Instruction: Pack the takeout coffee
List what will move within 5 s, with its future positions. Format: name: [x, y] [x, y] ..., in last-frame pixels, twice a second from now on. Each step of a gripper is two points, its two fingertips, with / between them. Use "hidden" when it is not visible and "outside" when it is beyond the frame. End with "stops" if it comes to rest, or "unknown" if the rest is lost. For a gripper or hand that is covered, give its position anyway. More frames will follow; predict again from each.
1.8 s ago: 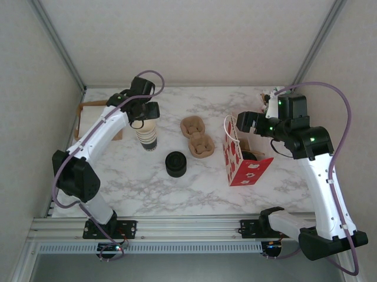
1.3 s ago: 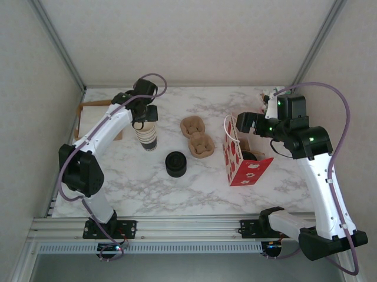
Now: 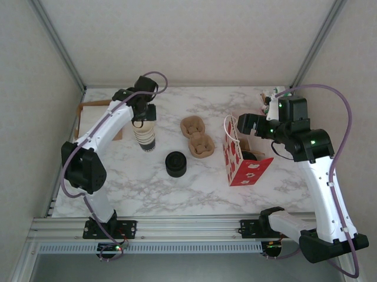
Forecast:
robot's left gripper: [140, 116]/[151, 115] [115, 101]/[127, 98] [93, 107]/[103, 102] [95, 122]/[103, 118] [100, 121]/[102, 120] [99, 118]/[100, 118] [98, 116]/[99, 116] [96, 111]/[97, 110] stops
robot's right gripper: [242, 121]/[265, 125] [237, 120]/[258, 123] [227, 114]/[248, 116] [228, 116]/[249, 118] [228, 116]/[249, 118] [228, 116]/[249, 118] [228, 116]/[249, 118] [227, 117]/[248, 119] stops

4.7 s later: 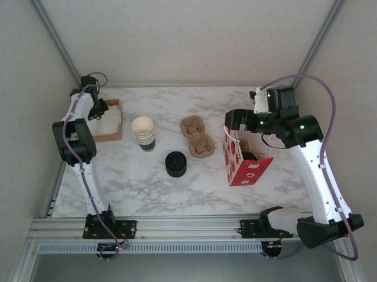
robot's left gripper: [99, 115]/[99, 115] [97, 111]/[97, 111] [95, 108]/[95, 108] [97, 115]/[101, 113] [99, 115]/[100, 114] [94, 108]/[97, 107] [96, 119]/[104, 114] [101, 124]/[107, 121] [104, 122]/[105, 122] [101, 125]/[111, 120] [107, 123]/[107, 123]

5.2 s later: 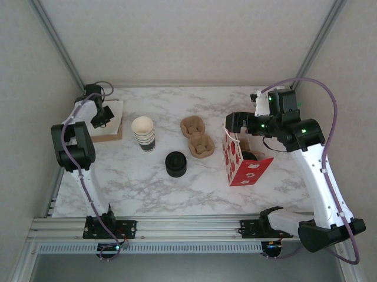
white paper napkin: [101, 118] [101, 118] [102, 119] [102, 116] [100, 111] [103, 97] [110, 76] [117, 56] [206, 49] [265, 74] [273, 86]
robot's left gripper: [106, 122]/[106, 122] [98, 119]/[108, 114] [106, 128]/[110, 126] [103, 122]/[104, 121] [100, 114]/[100, 114] [101, 115]/[102, 115] [100, 113]/[100, 113] [103, 60]/[103, 60] [196, 43]/[196, 43] [254, 69]/[254, 69] [266, 82]/[266, 82]
robot's right gripper: [228, 122]/[249, 123] [228, 122]/[249, 124] [228, 122]/[248, 124] [228, 122]/[248, 124] [228, 122]/[248, 124] [227, 123]/[248, 124] [227, 123]/[248, 124] [235, 121]/[257, 123] [266, 118]/[291, 129] [281, 123]/[307, 137] [293, 127]/[319, 143]

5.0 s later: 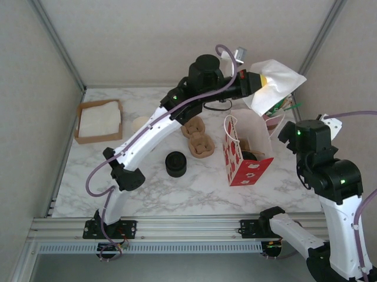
white paper napkin: [273, 86] [274, 109] [269, 123] [261, 125] [259, 126] [258, 132] [256, 136] [253, 139] [251, 143] stops
robot's left gripper: [266, 81]/[266, 81] [271, 106]/[271, 106] [261, 123]/[261, 123] [255, 125]/[255, 125] [251, 131]/[252, 131] [248, 126]/[258, 128] [227, 114]/[240, 116] [216, 109]/[229, 109] [216, 112]/[227, 112] [183, 108]/[206, 108] [121, 120]/[142, 110]
robot's right gripper: [293, 127]/[319, 143] [296, 129]/[323, 145] [287, 128]/[314, 142] [273, 126]/[299, 137] [273, 125]/[299, 136] [271, 123]/[293, 132] [255, 119]/[272, 123] [254, 119]/[268, 122] [252, 123]/[264, 124] [260, 116]/[287, 120] [291, 112]/[319, 124]

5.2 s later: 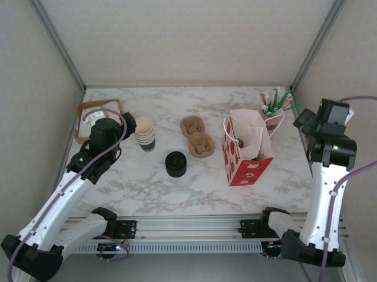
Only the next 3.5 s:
white paper napkin: [250, 142] [250, 142] [250, 142] [250, 142] [250, 142] [247, 142] [243, 139] [240, 137]
red and white paper bag: [246, 149] [246, 149] [246, 149] [246, 149] [246, 149] [244, 149] [241, 146] [239, 145]
robot's left gripper: [106, 128]/[126, 115] [90, 151]/[108, 137] [86, 150]/[106, 139] [91, 146]/[111, 137] [93, 142]/[112, 133] [95, 139]/[115, 132] [98, 138]/[118, 132] [98, 137]/[118, 131]
robot's right gripper: [308, 119]/[332, 136] [294, 142]/[312, 159] [287, 146]/[303, 161] [277, 142]/[294, 154] [268, 140]/[287, 149] [258, 138]/[278, 144] [251, 138]/[271, 142] [247, 135]/[266, 137]

